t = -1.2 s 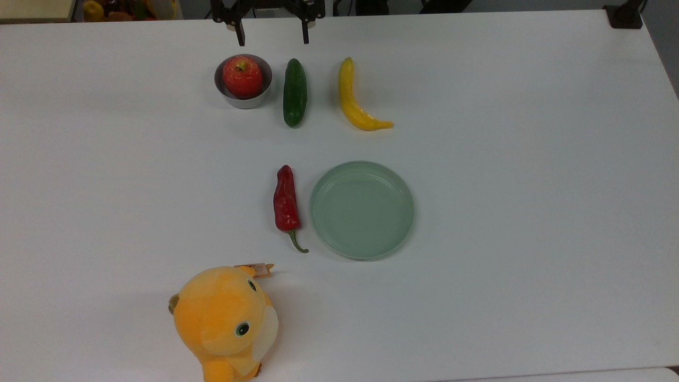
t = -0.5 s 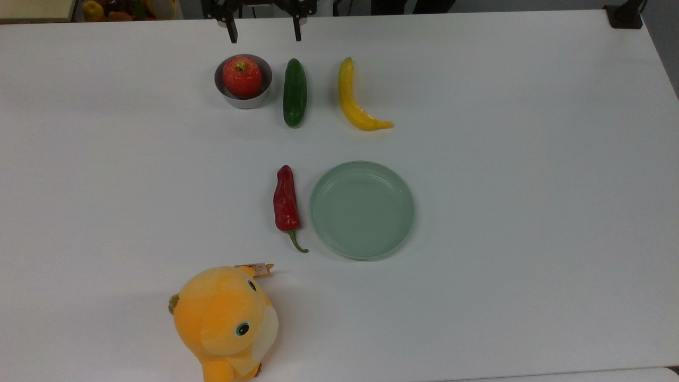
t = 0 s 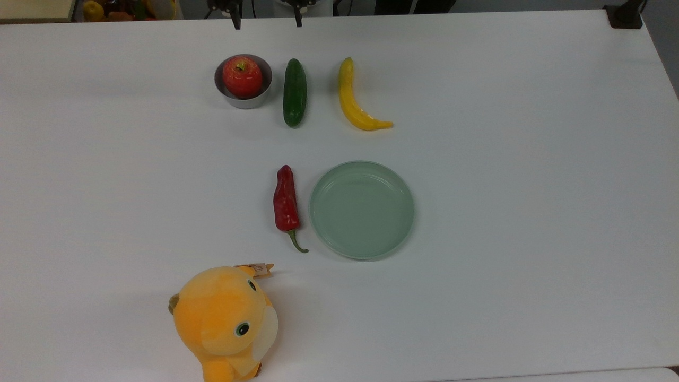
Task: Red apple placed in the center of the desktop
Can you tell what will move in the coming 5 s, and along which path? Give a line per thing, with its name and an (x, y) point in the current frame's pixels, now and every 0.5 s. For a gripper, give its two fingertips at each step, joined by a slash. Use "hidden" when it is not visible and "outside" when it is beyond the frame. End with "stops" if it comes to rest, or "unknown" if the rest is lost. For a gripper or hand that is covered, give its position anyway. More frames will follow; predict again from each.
red apple: (242, 77) (242, 77) (242, 77) (242, 77) (242, 77) (242, 77) (242, 77) (239, 70) (236, 54) (242, 50) (262, 80)
gripper: (240, 26)/(296, 23) (225, 23)/(277, 17) (220, 42)/(266, 31) (215, 68)/(257, 54) (219, 77)/(258, 62) (219, 76)/(258, 62) (225, 76)/(253, 64) (222, 72)/(250, 61) (214, 49)/(244, 39) (218, 41)/(252, 29) (239, 75)/(273, 63)

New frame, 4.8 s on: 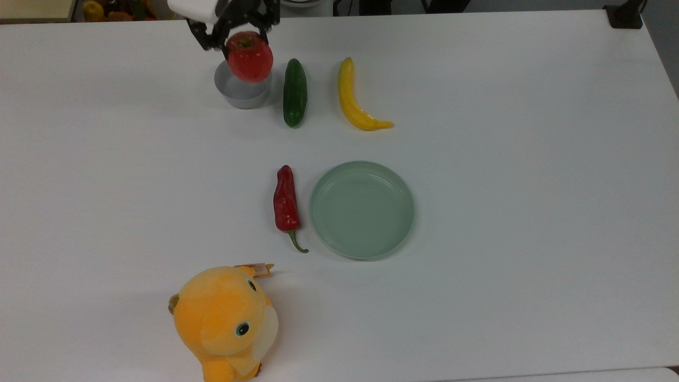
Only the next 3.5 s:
red apple: (249, 57) (277, 106) (295, 145) (300, 154) stops
gripper: (228, 55)/(262, 42) (256, 102)/(288, 90) (277, 140)/(308, 130) (281, 150)/(312, 140) (280, 151)/(314, 139) (274, 150)/(319, 139) (261, 107)/(312, 99) (224, 36)/(283, 36)

